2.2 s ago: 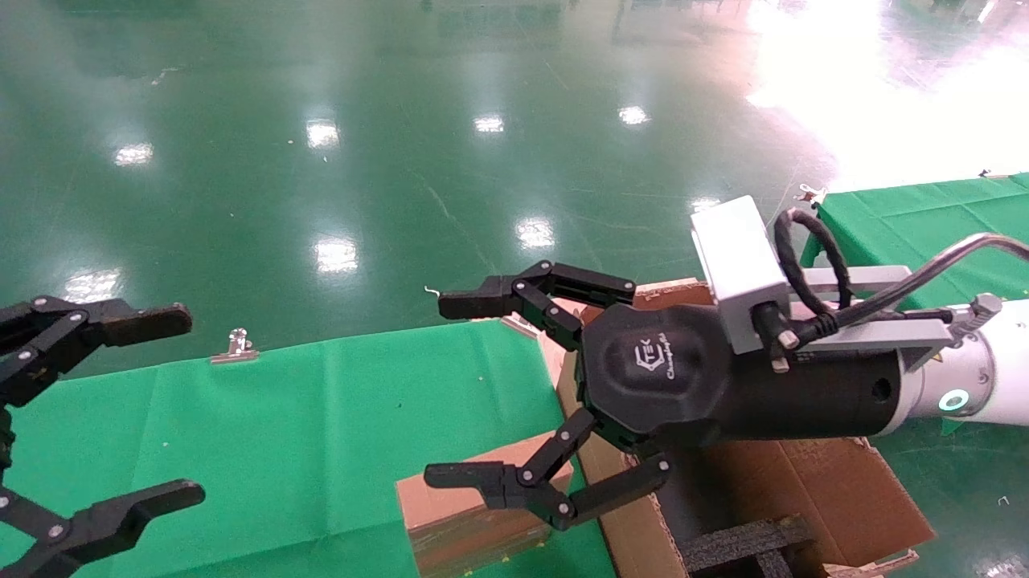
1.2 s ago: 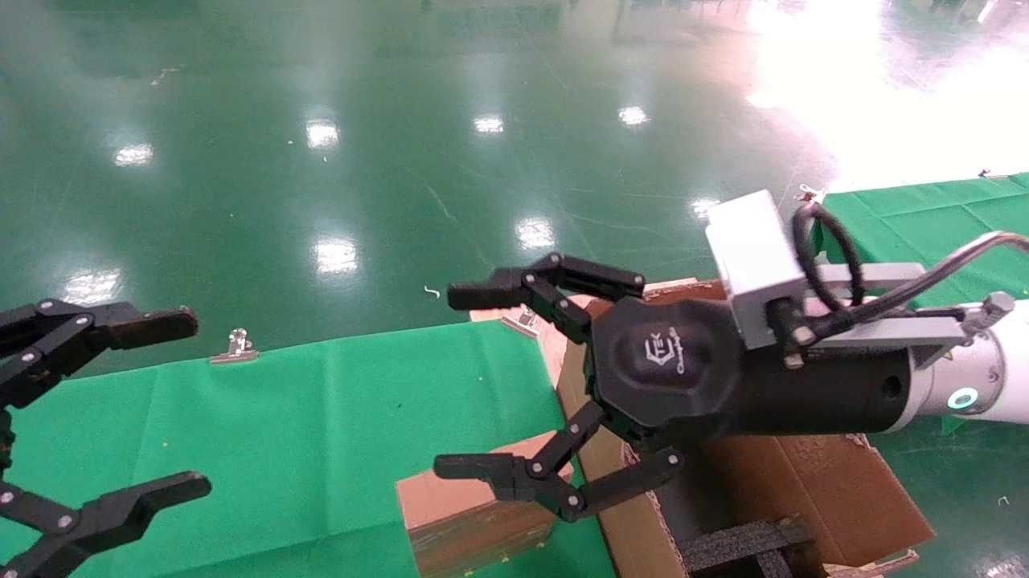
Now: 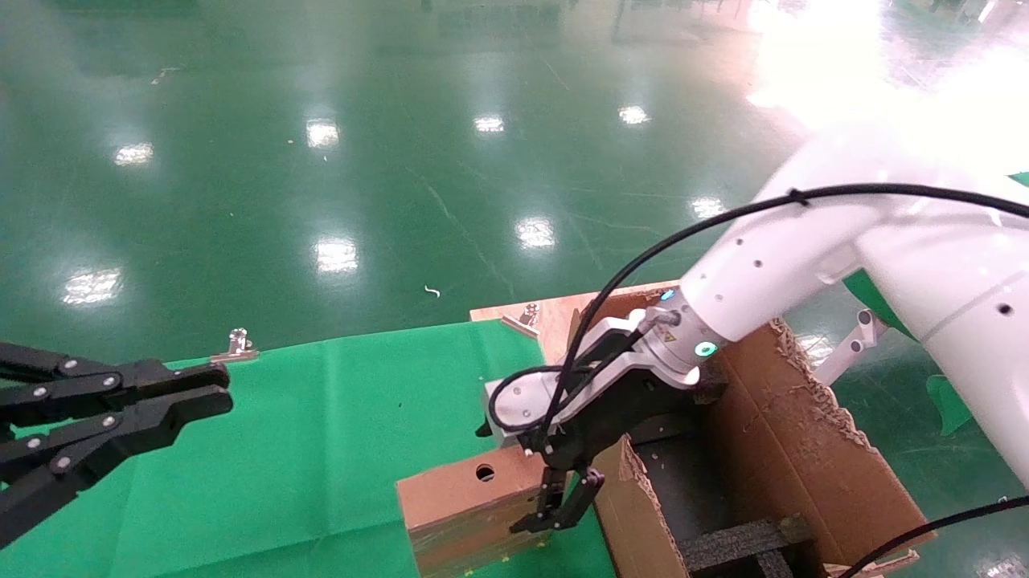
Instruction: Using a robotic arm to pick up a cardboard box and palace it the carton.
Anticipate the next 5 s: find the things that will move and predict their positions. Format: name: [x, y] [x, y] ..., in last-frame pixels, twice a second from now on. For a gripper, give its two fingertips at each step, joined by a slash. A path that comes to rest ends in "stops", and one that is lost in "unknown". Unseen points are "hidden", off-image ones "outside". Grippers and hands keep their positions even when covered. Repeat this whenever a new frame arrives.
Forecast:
small brown cardboard box: [484, 506] [484, 506] [484, 506] [484, 501] [492, 435] [531, 256] [727, 286] [785, 317] [783, 341] [773, 366] [782, 384]
robot's left gripper: [109, 426]/[107, 399] [109, 417]/[108, 406] [107, 436]/[103, 390] [93, 475]/[85, 364] [74, 504]/[65, 349] stops
robot's right gripper: [519, 515]/[491, 441] [526, 509]/[493, 440] [523, 507]/[492, 445] [514, 499]/[495, 458] [509, 403]/[501, 381] [566, 251]/[561, 228] [749, 262]/[746, 240] [820, 317]/[818, 295] [793, 319]/[797, 301] [792, 350]/[805, 341] [796, 353]/[809, 346]

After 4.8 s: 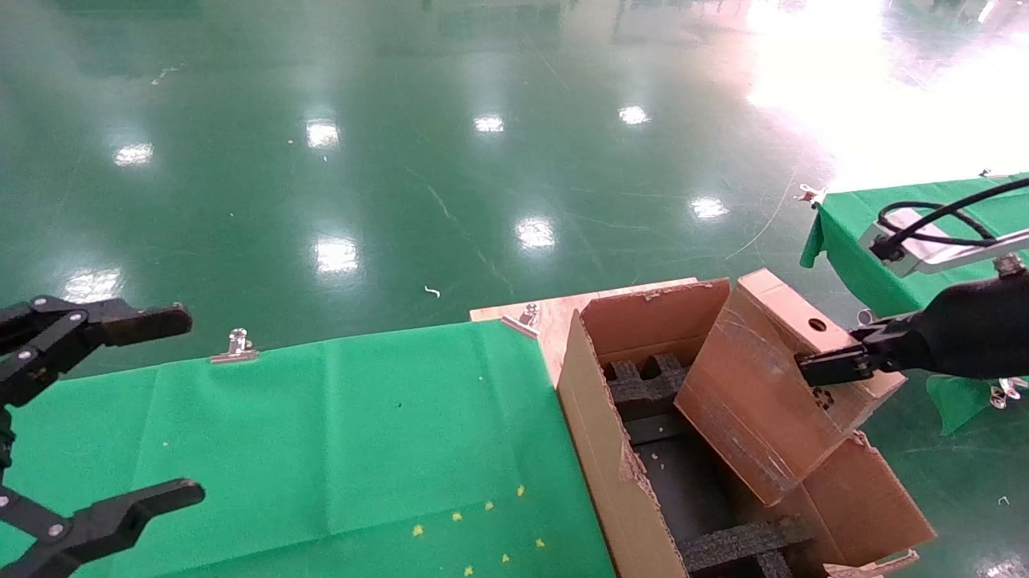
small brown cardboard box: [783, 384] [788, 384] [804, 385] [802, 392] [788, 397] [779, 411] [770, 426] [765, 438] [763, 449] [755, 456] [744, 460]
robot's right gripper: [795, 357]/[809, 350] [803, 350]/[818, 344] [819, 359]/[833, 354] [816, 365]/[831, 362] [798, 372]/[812, 369] [782, 387]/[795, 383] [769, 412]/[781, 409] [767, 434]/[779, 432] [765, 453]/[777, 450] [762, 458]/[774, 456] [761, 460]/[779, 456]

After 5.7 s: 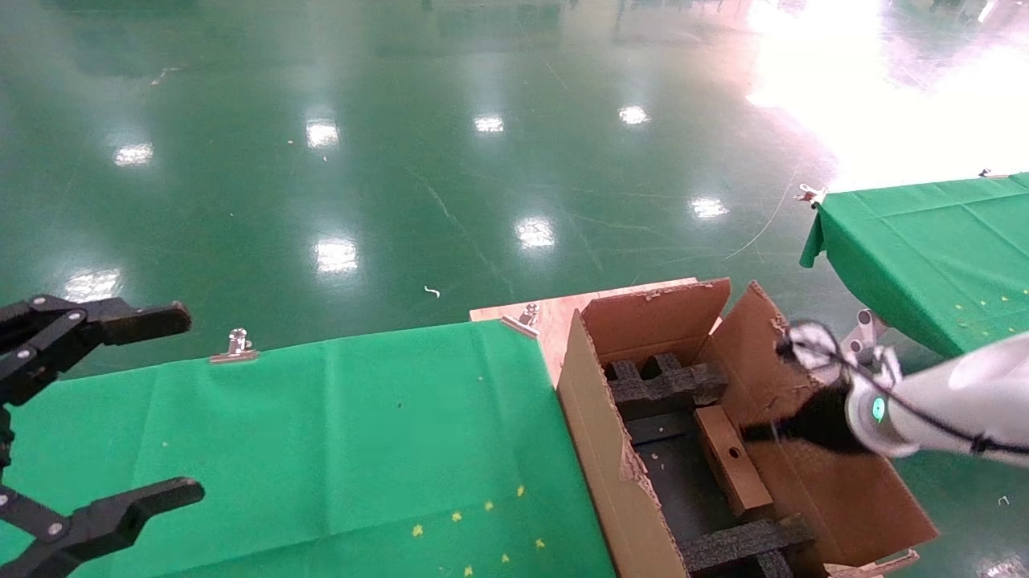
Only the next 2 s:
robot's right gripper: [740, 410]/[785, 400] [636, 274]/[689, 271] [585, 239]/[638, 244] [525, 288]/[575, 274] [463, 345]/[505, 304]

